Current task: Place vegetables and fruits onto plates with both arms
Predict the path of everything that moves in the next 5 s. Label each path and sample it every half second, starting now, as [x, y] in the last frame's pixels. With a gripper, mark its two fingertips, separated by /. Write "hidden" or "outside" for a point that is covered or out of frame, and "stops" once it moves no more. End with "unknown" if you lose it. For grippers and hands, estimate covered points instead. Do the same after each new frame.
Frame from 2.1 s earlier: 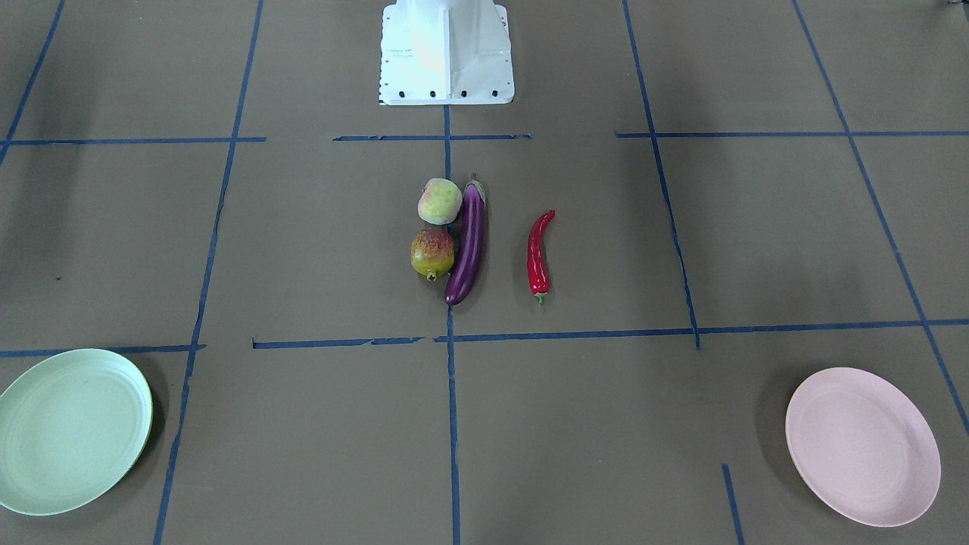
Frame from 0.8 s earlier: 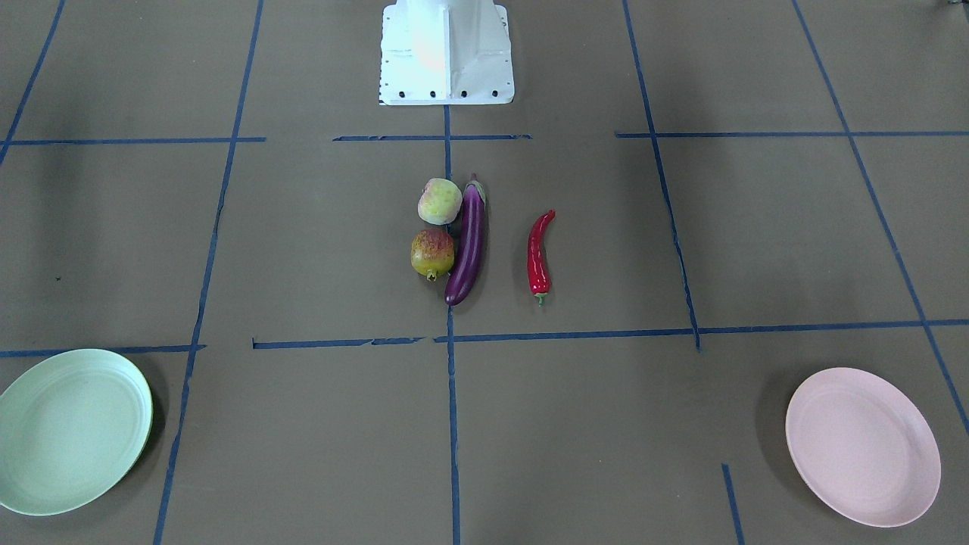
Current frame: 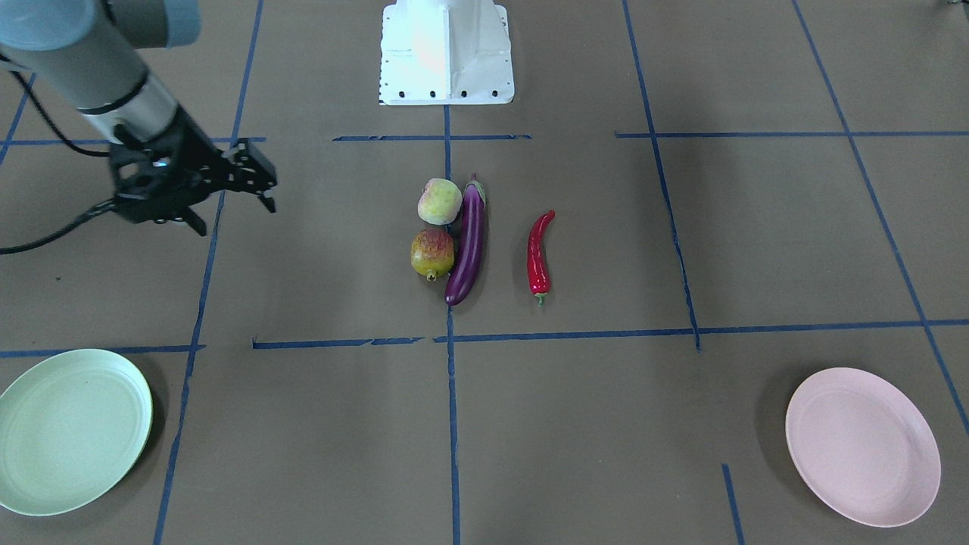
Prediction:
pale green peach: [439, 201] [439, 201] [439, 201] [439, 201] [432, 204] [329, 265] [226, 326] [123, 387] [102, 387] [86, 384] [71, 381]
robot's right gripper: [305, 208]/[243, 228] [447, 207]/[391, 218] [463, 199]/[411, 209] [464, 195]/[415, 206] [457, 192]/[418, 201] [417, 171]/[370, 182] [279, 247]/[223, 267] [157, 363]/[100, 394] [60, 382]/[2, 401] [74, 378]/[20, 393] [82, 374]/[14, 393]

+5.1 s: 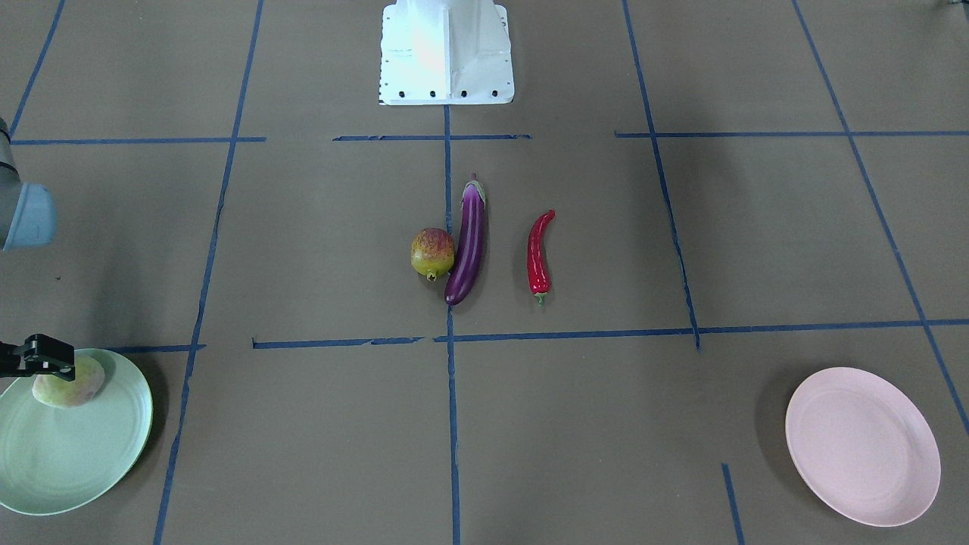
purple eggplant: [469, 244] [469, 244] [469, 244] [469, 244] [469, 244] [469, 244] [471, 248] [542, 283] [681, 351] [813, 414] [888, 452]
robot's left gripper: outside outside/[918, 204] [800, 246]/[742, 227] [609, 215]/[556, 204] [523, 208]/[472, 200] [508, 220]/[460, 214] [493, 224]/[461, 219] [508, 235]/[491, 235] [663, 306]/[646, 311] [830, 393]/[811, 398] [884, 415]/[864, 419]
robot's right gripper: [73, 374]/[4, 393] outside outside outside outside outside stops

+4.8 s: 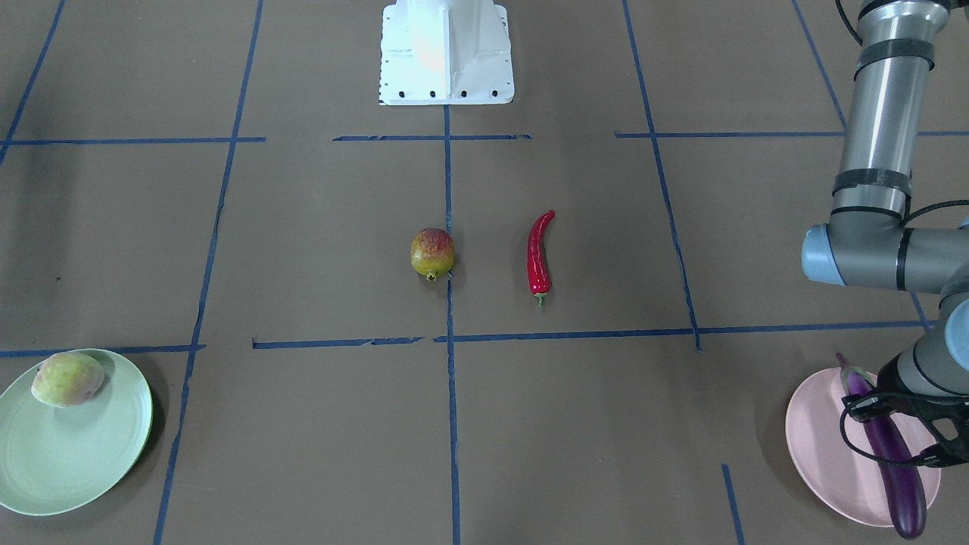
red-green pomegranate: [433, 253] [433, 253] [433, 253] [433, 253] [433, 253] [433, 253] [433, 253] [433, 253] [385, 286] [333, 322] [265, 360]
robot's left gripper: [877, 413]/[858, 417] [905, 413]/[860, 416] outside/[906, 383] outside/[910, 325] outside/[911, 252] outside/[908, 244] stops
robot's right gripper: outside outside outside [118, 249]/[52, 269] [285, 230]/[225, 245] [409, 212]/[351, 221] [464, 237]/[409, 240] [458, 250]/[405, 251] [455, 257]/[410, 258] [425, 290]/[379, 292] [267, 368]/[210, 385]

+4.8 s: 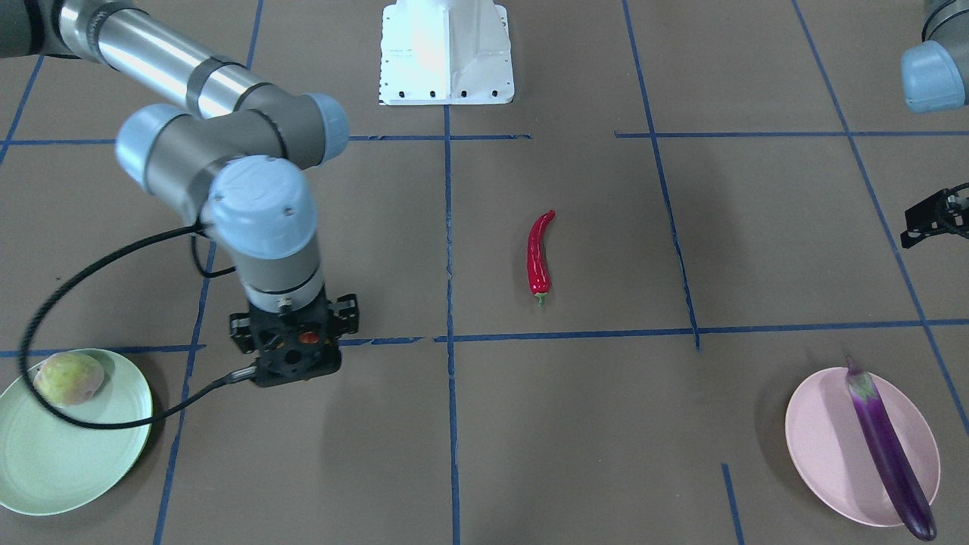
red-green pomegranate: [301, 344] [210, 384] [118, 425] [93, 437] stops
red chili pepper: [538, 256] [538, 256] [538, 256] [538, 256] [538, 256] [538, 256] [538, 256] [538, 256] [538, 257] [563, 273] [657, 328]
robot's left gripper: outside/[907, 242] outside/[906, 243] outside/[905, 243] outside/[903, 243] [929, 256]/[863, 245] [787, 264]/[730, 251] [659, 248]/[605, 239] [576, 252]/[525, 248] [555, 268]/[513, 266] [556, 282]/[541, 282] [695, 353]/[679, 357]
robot's right gripper: [337, 341]/[284, 351] [184, 409]/[128, 433] [135, 423]/[83, 445] [112, 425]/[50, 449] [38, 427]/outside outside outside outside stops

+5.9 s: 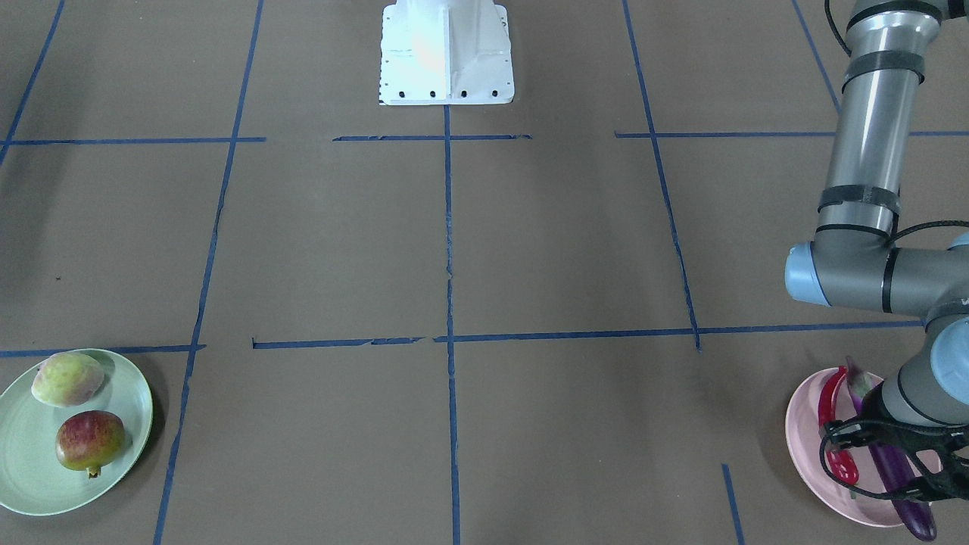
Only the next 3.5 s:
robot's left gripper: [870, 442]/[838, 447] [936, 402]/[871, 398] outside/[936, 323] outside/[954, 258] outside outside stops

